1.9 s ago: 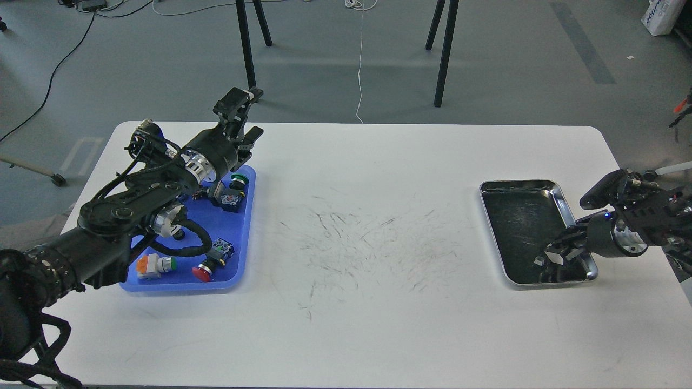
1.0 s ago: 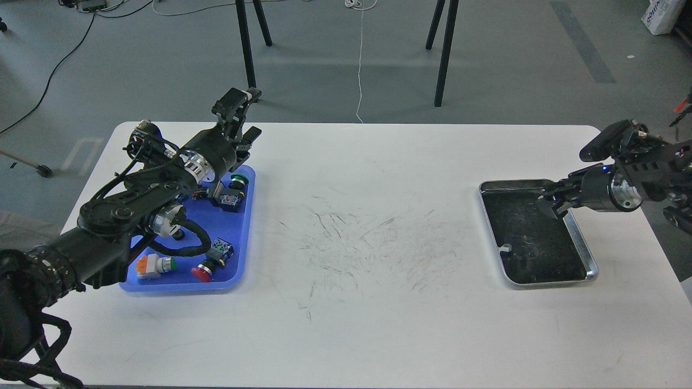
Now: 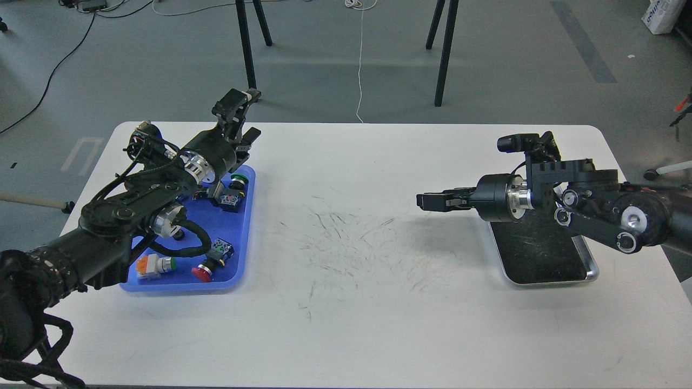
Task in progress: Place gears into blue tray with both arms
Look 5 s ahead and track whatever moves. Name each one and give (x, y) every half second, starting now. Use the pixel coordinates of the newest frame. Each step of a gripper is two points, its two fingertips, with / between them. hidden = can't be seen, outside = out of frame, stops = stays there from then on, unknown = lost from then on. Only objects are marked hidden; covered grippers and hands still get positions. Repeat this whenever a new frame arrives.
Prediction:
robot's left gripper: (254, 93)/(254, 128) (255, 93)/(255, 128) (254, 92)/(255, 127) (250, 93)/(250, 128) (251, 93)/(251, 128) (250, 93)/(250, 128) (251, 94)/(251, 129) (252, 97)/(250, 131) (301, 117)/(284, 140) (330, 141)/(303, 148) (346, 195)/(317, 177)
robot's right gripper: (419, 202)/(423, 201) (379, 206)/(382, 207) (342, 228)/(344, 228) (315, 251)/(318, 251) (310, 259)/(312, 258) (315, 255)/(321, 252) (311, 250)/(332, 242) (350, 147)/(375, 156) (433, 14)/(430, 55) (518, 28)/(500, 70) (581, 51)/(553, 92)

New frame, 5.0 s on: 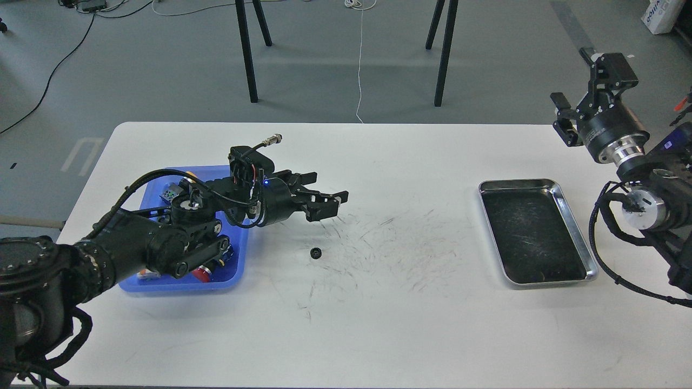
small black gear: (316, 253) (316, 253) hidden hidden hidden (315, 253) (311, 249) (307, 232) (316, 179) (291, 167) (257, 181)
robot's left gripper: (346, 196)/(317, 178) (347, 231)/(325, 200) (341, 243)/(322, 212) (340, 257)/(322, 227) (338, 261)/(325, 238) (327, 264)/(319, 247) (313, 259)/(309, 249) (313, 243)/(309, 234) (331, 183)/(326, 175) (297, 170)/(292, 161) (258, 185)/(253, 175)
robot's right gripper: (583, 51)/(554, 92) (592, 54)/(563, 95) (586, 69)/(560, 108) (573, 83)/(550, 122) (568, 87)/(546, 126) (565, 90)/(543, 128) (565, 91)/(544, 130) (564, 92)/(543, 131) (564, 97)/(543, 135) stops

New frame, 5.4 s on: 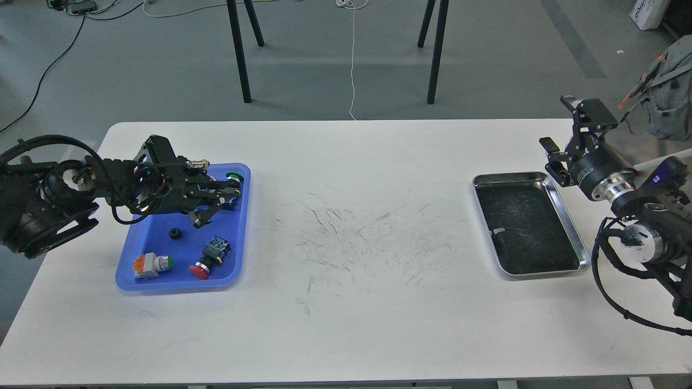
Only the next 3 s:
small black gear: (231, 191) (208, 211) (205, 223) stops
robot's left gripper: (232, 198)/(227, 188) (212, 217)/(208, 207) (215, 225)/(207, 207) (234, 165)/(207, 141) (261, 93)/(229, 92) (265, 38)/(254, 71) (233, 39)/(249, 80)
robot's right gripper: (563, 99)/(542, 137) (561, 100)/(541, 138) (559, 105)/(540, 143) (559, 106)/(540, 143) (564, 105)/(545, 142) (564, 104)/(544, 141) (583, 99)/(553, 135)

